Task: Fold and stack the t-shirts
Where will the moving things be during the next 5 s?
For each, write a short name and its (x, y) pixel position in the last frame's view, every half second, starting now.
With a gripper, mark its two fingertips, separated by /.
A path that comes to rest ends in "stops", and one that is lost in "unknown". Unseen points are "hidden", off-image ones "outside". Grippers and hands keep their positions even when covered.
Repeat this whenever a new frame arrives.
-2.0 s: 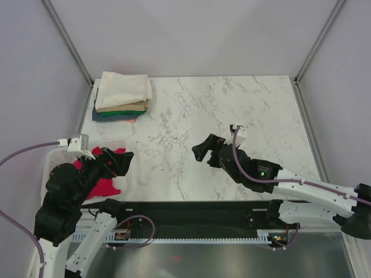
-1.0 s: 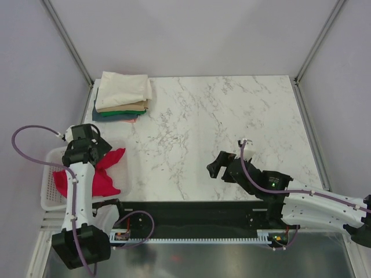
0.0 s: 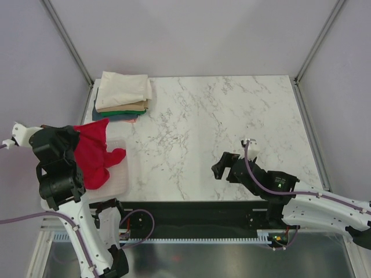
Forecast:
red t-shirt: (93, 155) (126, 126) (176, 165) (178, 165) (179, 165) (185, 161) (199, 156) (218, 150) stops
white plastic laundry basket: (86, 174) (87, 173) (93, 171) stops
robot's left gripper: (70, 126)/(70, 126) (158, 61)/(158, 61) (212, 137)/(230, 139) (131, 129)/(150, 126) (117, 152)/(136, 149) (115, 152)/(135, 148) (122, 141)/(142, 139) (155, 156)/(172, 156) (164, 154)/(177, 153) (166, 149)/(176, 147) (173, 148)/(173, 148)
robot's right gripper: (213, 167)/(231, 169) (243, 136)/(260, 142) (265, 143)/(281, 152) (198, 159)/(217, 159) (183, 152)/(194, 152) (189, 147)/(189, 147) (269, 90)/(269, 90) (269, 141)/(269, 141) (262, 145)/(262, 145) (255, 144)/(255, 144) (254, 146)/(254, 146)

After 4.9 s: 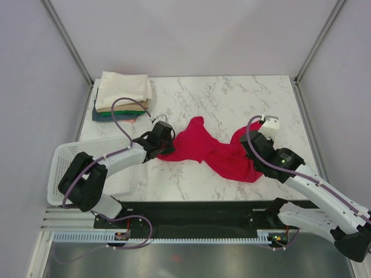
red t-shirt: (217, 152) (216, 155) (216, 159) (212, 155) (207, 152) (205, 152) (205, 152) (215, 141) (220, 136) stops
robot's left gripper: (173, 148)/(173, 148) (161, 120)/(161, 120) (100, 114)/(100, 114) (88, 69)/(88, 69) (170, 64)/(176, 63) (156, 98)/(169, 96) (160, 126)/(171, 125) (170, 116)/(180, 113) (175, 95)/(186, 92) (167, 167)/(184, 168) (162, 203)/(178, 203)
robot's right gripper: (253, 146)/(253, 146) (269, 132)/(269, 132) (332, 129)/(332, 129) outside (277, 90)/(277, 90) (259, 100)/(279, 104) (249, 126)/(266, 131) (255, 110)/(270, 117) (255, 103)/(270, 110) (265, 107)/(283, 116) (260, 131)/(277, 141)

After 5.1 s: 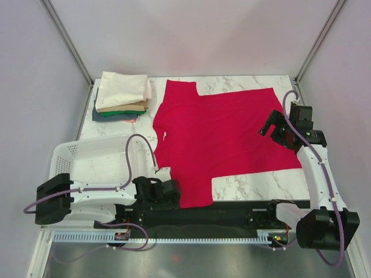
red t-shirt: (221, 134) (222, 134) (223, 133) (223, 133) (223, 133) (223, 133) (222, 134) (222, 136) (222, 136) (221, 129) (220, 125)
robot's left gripper: (164, 206)/(179, 205) (179, 204)/(179, 204) (181, 182)/(181, 182) (177, 181)/(177, 181) (177, 184)/(177, 184) (177, 184)/(177, 184) (177, 184)/(177, 184) (178, 185)/(178, 185) (178, 181)/(178, 181) (166, 149)/(166, 149) (166, 135)/(166, 135)
robot's right gripper: (260, 132)/(277, 141) (262, 135)/(279, 145) (293, 153)/(302, 170) (298, 167)/(302, 181) (305, 161)/(306, 166) (303, 163)/(305, 170) (300, 162)/(302, 169) (298, 166)/(298, 166) (302, 161)/(302, 161) (295, 142)/(295, 142) (292, 133)/(292, 133)

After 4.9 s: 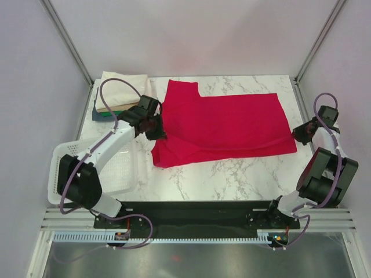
red t-shirt: (220, 126) (220, 123) (220, 122) (220, 122) (220, 122) (220, 122) (228, 129) (229, 140) stops
robot's left gripper: (165, 138)/(165, 138) (167, 126)/(167, 126) (160, 115)/(171, 113) (149, 141)/(162, 136) (152, 157)/(164, 149) (159, 155)/(159, 155) (158, 148)/(158, 148) (152, 173)/(162, 168) (165, 115)/(176, 113) (175, 90)/(184, 87) (181, 93)/(188, 89)
robot's right gripper: (293, 135)/(293, 135) (292, 130)/(292, 130) (287, 115)/(292, 125) (297, 136)/(304, 150) (287, 141)/(293, 153) (289, 143)/(289, 143) (300, 157)/(300, 157) (302, 162)/(307, 179) (295, 145)/(304, 162) (275, 130)/(289, 143) (269, 131)/(284, 142)

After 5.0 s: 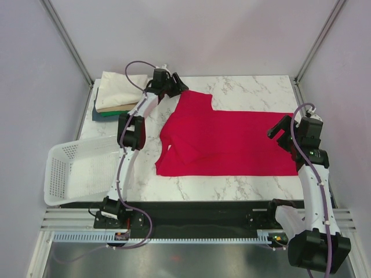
red t-shirt: (229, 141) (229, 141) (229, 140) (230, 142) (230, 142) (230, 142) (231, 142) (232, 147) (232, 154) stops
robot's left gripper: (182, 93)/(188, 89) (189, 94)/(189, 94) (186, 91)/(186, 91) (188, 95)/(188, 95) (190, 99)/(190, 99) (190, 99)/(190, 99) (190, 103)/(190, 103) (180, 125)/(180, 125) (177, 142)/(177, 142) (166, 163)/(174, 162) (170, 164)/(178, 163)
robot's right gripper: (269, 131)/(284, 143) (268, 134)/(283, 145) (277, 102)/(289, 113) (289, 106)/(299, 114) (292, 112)/(296, 115) (293, 115)/(293, 115) (301, 108)/(301, 108) (304, 128)/(304, 128) (305, 138)/(305, 138) (306, 137)/(315, 153) (274, 125)/(284, 135)

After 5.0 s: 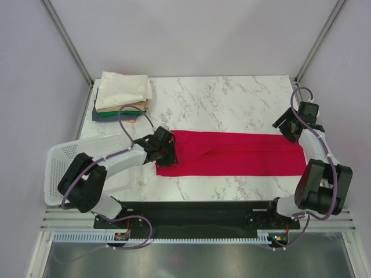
red t-shirt: (232, 154) (233, 149) (236, 147) (237, 145) (237, 146) (235, 143) (228, 135) (225, 132) (226, 132) (221, 135) (211, 138)
robot's left gripper: (170, 164)/(178, 163) (176, 144)/(182, 142) (192, 95)/(200, 92) (188, 89)/(202, 87) (150, 151)/(163, 151) (147, 156)/(161, 156) (151, 157)/(165, 157) (200, 177)/(213, 179) (238, 183)/(252, 184) (220, 188)/(220, 188) (171, 192)/(184, 190)
robot's right gripper: (274, 125)/(284, 135) (261, 142)/(271, 150) (250, 148)/(260, 158) (242, 140)/(254, 146) (210, 109)/(224, 108) (200, 104)/(212, 104) (208, 86)/(221, 93) (282, 69)/(301, 83) (278, 118)/(299, 130) (265, 136)/(285, 145) (228, 182)/(243, 189)

